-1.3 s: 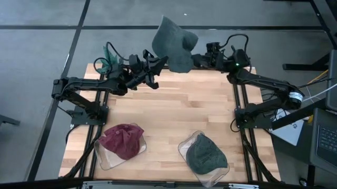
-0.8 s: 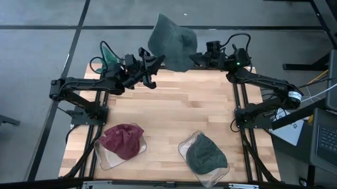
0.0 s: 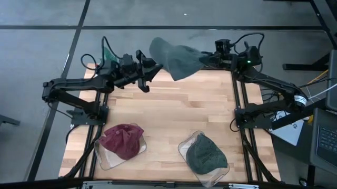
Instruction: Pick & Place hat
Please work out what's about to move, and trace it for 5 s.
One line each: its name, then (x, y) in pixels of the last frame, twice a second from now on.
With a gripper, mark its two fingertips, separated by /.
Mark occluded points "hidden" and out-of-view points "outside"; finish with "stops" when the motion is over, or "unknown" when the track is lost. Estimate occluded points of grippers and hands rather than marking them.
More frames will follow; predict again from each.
gray-green baseball cap: (177, 59) (191, 83) (201, 98) (205, 111) (208, 129) (208, 144) (204, 151) (206, 151) (206, 153) stops
robot's left gripper: (162, 59)/(163, 65) (159, 66)/(160, 72) (160, 75)/(161, 80) (161, 81)/(161, 86) (160, 94)/(160, 99) (159, 102)/(158, 107) stops
robot's right gripper: (199, 58)/(198, 58) (207, 65)/(207, 65) (213, 82)/(212, 82) (225, 97)/(224, 97) (216, 117)/(216, 117) (211, 137)/(211, 136) (207, 144)/(207, 144) (211, 148)/(211, 148) (211, 151)/(210, 151) (214, 161)/(214, 161) (209, 164)/(209, 164)

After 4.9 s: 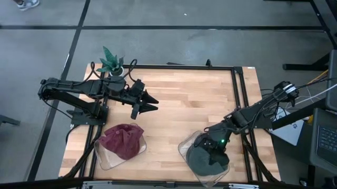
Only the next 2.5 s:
robot's right gripper: (210, 165)/(210, 164) (209, 154)/(209, 154) (211, 152)/(211, 151) (211, 155)/(212, 151) (215, 149)/(216, 142) (215, 129)/(215, 122)

